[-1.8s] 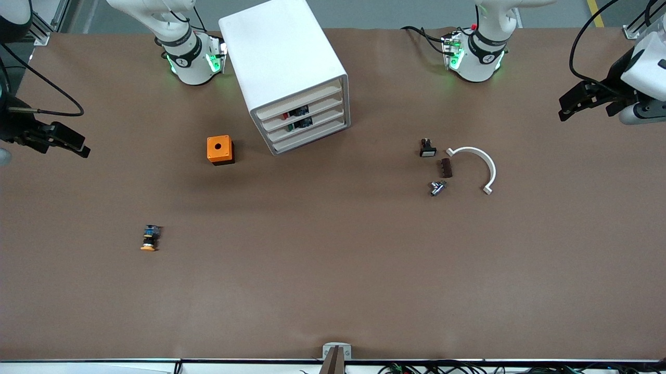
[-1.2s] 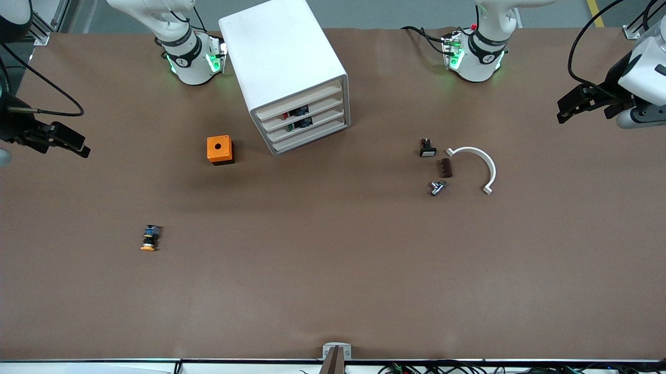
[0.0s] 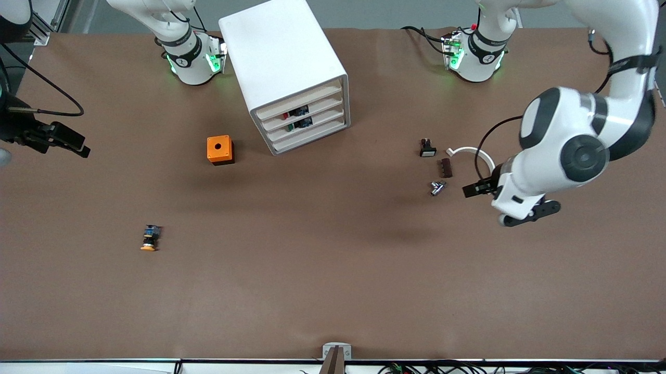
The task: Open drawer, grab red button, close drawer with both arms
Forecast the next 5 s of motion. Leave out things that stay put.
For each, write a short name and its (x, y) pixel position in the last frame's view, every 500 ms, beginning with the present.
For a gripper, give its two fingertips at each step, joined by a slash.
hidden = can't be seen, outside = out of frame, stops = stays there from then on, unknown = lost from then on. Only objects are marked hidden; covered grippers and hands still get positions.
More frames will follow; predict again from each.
red push button: (297, 112) (297, 112) (297, 112) (297, 112) (297, 112) (297, 112) (297, 112) (300, 120) (306, 133) (313, 148) (318, 159)
white drawer: (292, 88) (292, 88) (292, 88) (292, 88) (292, 88) (292, 88) (292, 88) (296, 96) (302, 109) (308, 123) (313, 134)
robot's left gripper: (468, 192)/(499, 181) (409, 195)/(433, 177) (366, 183)/(378, 157) (343, 168)/(344, 141) (328, 150)/(326, 131) (321, 127)/(319, 113) (317, 113)/(315, 105) (317, 113)/(316, 110) (334, 146)/(334, 142) (346, 166)/(346, 152) (377, 189)/(377, 164)
robot's right gripper: (48, 150)/(87, 154) (49, 150)/(87, 154) (49, 150)/(87, 154) (51, 151)/(90, 153) (53, 149)/(92, 151) (54, 149)/(92, 150) (54, 149)/(93, 150) (56, 149)/(95, 150) (67, 147)/(105, 150) (132, 139)/(165, 151) (223, 132)/(247, 155)

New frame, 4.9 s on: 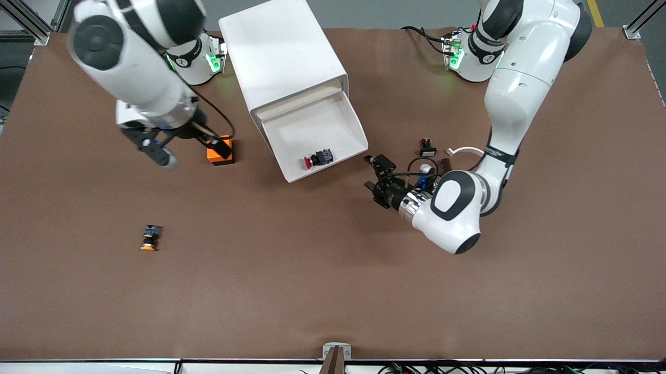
red push button: (318, 159) (318, 159) (318, 159) (318, 159) (310, 163) (256, 188) (209, 215) (176, 239) (180, 239) stops
white drawer: (313, 134) (313, 134) (313, 134) (313, 134) (313, 134) (313, 134) (312, 132) (309, 126) (301, 109) (293, 91) (292, 88)
robot's left gripper: (365, 181)/(365, 158) (413, 203)/(416, 174) (451, 212)/(466, 184) (458, 210)/(488, 192) (430, 215)/(462, 203) (382, 199)/(413, 191) (340, 187)/(368, 176) (312, 170)/(338, 159) (296, 146)/(321, 135) (288, 131)/(312, 118) (306, 163)/(329, 146)
robot's right gripper: (199, 133)/(226, 154) (275, 135)/(294, 160) (310, 138)/(326, 162) (321, 145)/(331, 161) (315, 152)/(322, 162) (262, 171)/(273, 179) (183, 206)/(196, 209) (174, 228)/(186, 229) (175, 232)/(187, 233) (177, 230)/(191, 231) (147, 231)/(174, 234)

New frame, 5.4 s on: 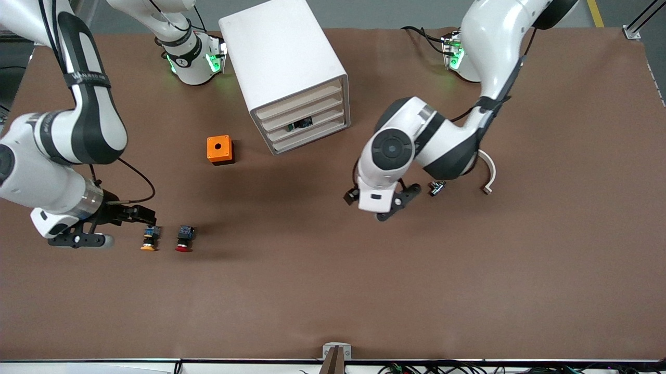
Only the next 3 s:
robot's left gripper: (355, 197)/(380, 178) (437, 209)/(469, 192) (522, 198)/(560, 183) (556, 166)/(599, 156) (568, 138)/(612, 132) (560, 121)/(603, 115) (557, 116)/(601, 110)
robot's right gripper: (121, 222)/(153, 222) (83, 192)/(118, 194) (60, 155)/(97, 159) (55, 141)/(93, 146) (54, 142)/(92, 147) (40, 138)/(82, 142) (46, 134)/(88, 137)

